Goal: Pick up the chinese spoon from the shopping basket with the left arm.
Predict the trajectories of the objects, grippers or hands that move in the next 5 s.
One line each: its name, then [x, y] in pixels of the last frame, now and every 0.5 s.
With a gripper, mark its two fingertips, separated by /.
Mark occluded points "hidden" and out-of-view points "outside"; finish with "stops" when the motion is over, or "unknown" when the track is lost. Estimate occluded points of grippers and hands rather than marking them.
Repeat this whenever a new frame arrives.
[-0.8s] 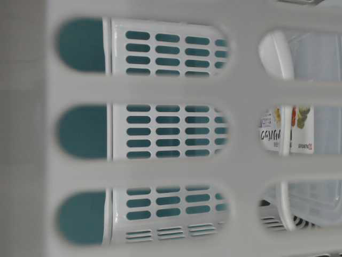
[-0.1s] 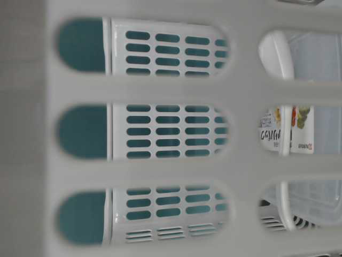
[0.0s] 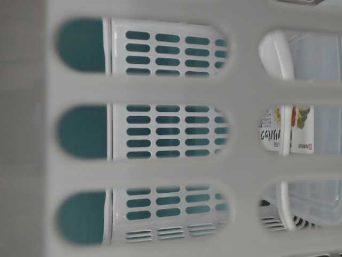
white Chinese spoon: [281, 118] [281, 118] [281, 118] [282, 118] [285, 118] [124, 120] hidden hidden hidden [45, 177] [45, 178]
black and white robot gripper: outside outside [241, 121]/[248, 167] [300, 113]/[300, 153] [308, 116]/[306, 124] [145, 114]/[144, 122] outside outside outside outside outside

